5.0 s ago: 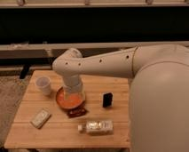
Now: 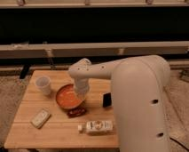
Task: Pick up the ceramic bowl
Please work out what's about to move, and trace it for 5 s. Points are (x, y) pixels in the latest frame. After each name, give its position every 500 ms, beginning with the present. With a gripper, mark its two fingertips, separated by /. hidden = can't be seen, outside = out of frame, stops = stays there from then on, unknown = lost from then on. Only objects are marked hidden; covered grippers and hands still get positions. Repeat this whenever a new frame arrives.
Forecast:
orange ceramic bowl: (71, 97) (71, 97) (71, 97) (71, 97) (71, 97) (71, 97) (71, 97) (71, 98) (69, 99) stops
robot's right gripper: (80, 99)/(82, 99) (80, 99)/(81, 99) (77, 98)/(84, 99) (73, 97)/(91, 98) (73, 98)/(92, 99) (74, 101)/(92, 102) (75, 103)/(91, 104) (80, 102)/(85, 102) (82, 100)/(83, 100) (81, 97)/(82, 97) (81, 95)/(82, 95)

